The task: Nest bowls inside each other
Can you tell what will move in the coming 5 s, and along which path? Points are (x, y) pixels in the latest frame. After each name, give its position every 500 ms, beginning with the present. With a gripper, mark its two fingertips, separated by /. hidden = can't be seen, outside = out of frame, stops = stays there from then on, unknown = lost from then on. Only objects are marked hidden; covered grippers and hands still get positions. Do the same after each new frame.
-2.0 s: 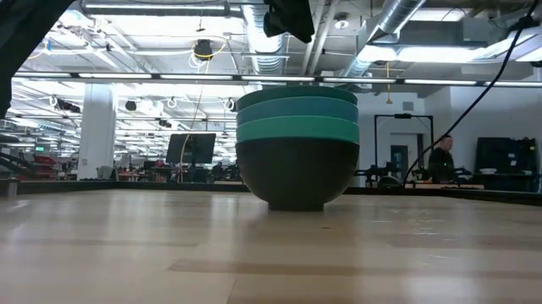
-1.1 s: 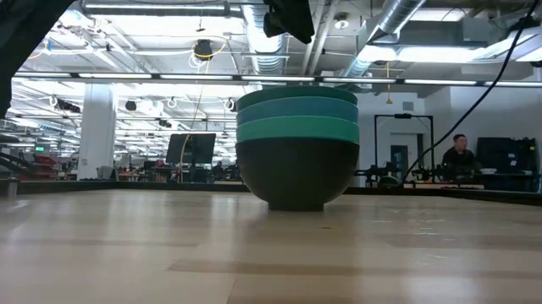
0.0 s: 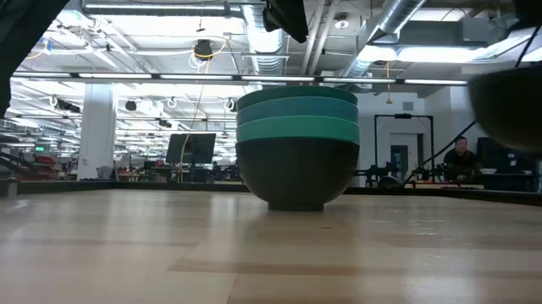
black bowl: (527, 113) (445, 89) (364, 65) (315, 60) (298, 65) (298, 70) (298, 93) (296, 102) stops
robot's left gripper: (305, 40)/(306, 35) (283, 23)/(283, 19) (251, 27)/(251, 27) (194, 39)/(194, 38) (184, 62)/(184, 62) (191, 58)/(191, 58) (191, 58)/(191, 58) (188, 59)/(188, 59) (187, 60)/(187, 60) outside outside
robot's right gripper: outside (432, 59)/(433, 60) (373, 58)/(374, 59) (335, 70)/(336, 70) (330, 80)/(331, 81) (331, 79)/(332, 81) (333, 79)/(340, 84) (336, 106)/(343, 110) (325, 81)/(337, 88) (330, 1)/(341, 13) outside

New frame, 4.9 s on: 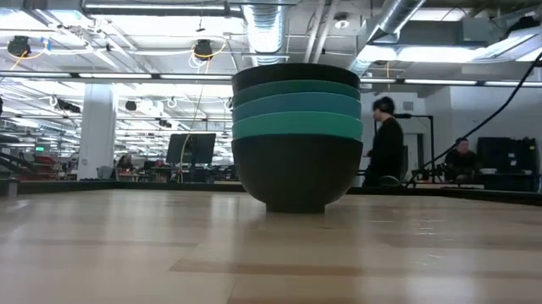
robot's left gripper: outside outside outside (130, 5)/(129, 3) outside (133, 14)/(133, 13) (133, 15)/(133, 14) (134, 18)/(134, 17) (135, 21)/(135, 20) (135, 21)/(135, 19) (137, 26)/(137, 24)
robot's right gripper: outside outside (441, 11)/(446, 25) (433, 63)/(443, 73) (433, 49)/(443, 63) (461, 42)/(477, 50) (464, 22)/(474, 36) outside outside (433, 19)/(445, 27) (441, 81)/(456, 94)

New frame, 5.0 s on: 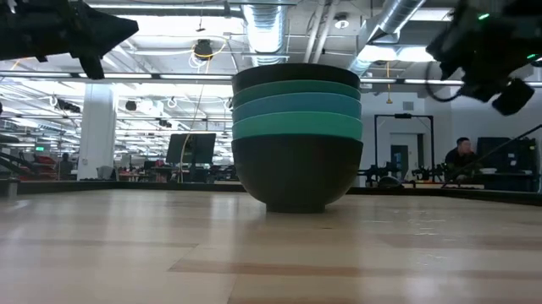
robot's left gripper: (137, 26)/(137, 24) (139, 32)/(139, 31) (140, 36)/(140, 35) stops
robot's right gripper: (441, 81)/(456, 94) (425, 136)/(426, 153) (438, 101)/(423, 109) (506, 62)/(491, 78) (478, 47)/(482, 66) (449, 60)/(457, 70) (452, 62)/(460, 76) (463, 49)/(463, 68) (458, 21)/(457, 41) (460, 14)/(453, 36) (458, 28)/(455, 41)

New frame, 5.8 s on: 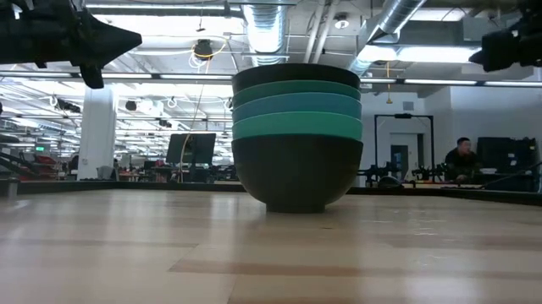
robot's right gripper: (470, 59)/(484, 55) (498, 8)/(519, 0) outside outside outside outside (419, 68)/(425, 59) (461, 84)/(483, 76) (518, 64)/(516, 28) outside outside

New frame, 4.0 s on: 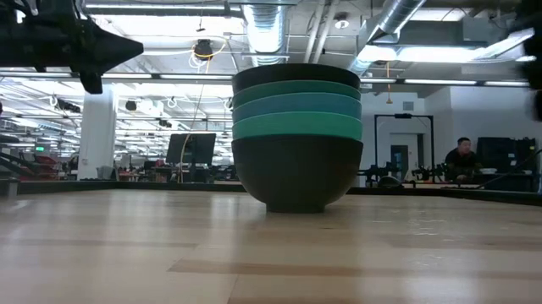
robot's right gripper: (518, 64)/(516, 28) outside outside outside outside (456, 24)/(460, 53) (438, 43)/(457, 47) (417, 76)/(429, 80) (415, 100)/(428, 105) (422, 110)/(433, 132) (412, 65)/(411, 87)

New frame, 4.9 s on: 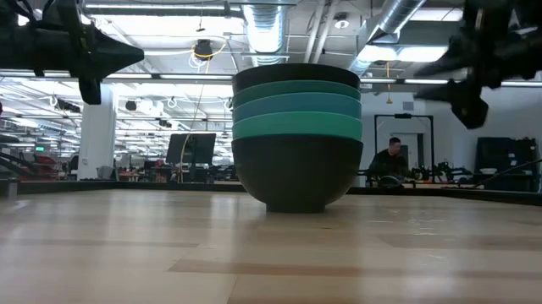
robot's left gripper: (143, 55)/(143, 54) (143, 57)/(143, 55) (143, 56)/(143, 55) (143, 55)/(143, 54) (143, 55)/(143, 54) (143, 55)/(143, 54) (144, 71)/(144, 70) stops
robot's right gripper: (414, 77)/(414, 97) (445, 130)/(454, 150) (431, 103)/(436, 122) (434, 96)/(437, 115) (430, 30)/(424, 52) (425, 57)/(422, 79) stops

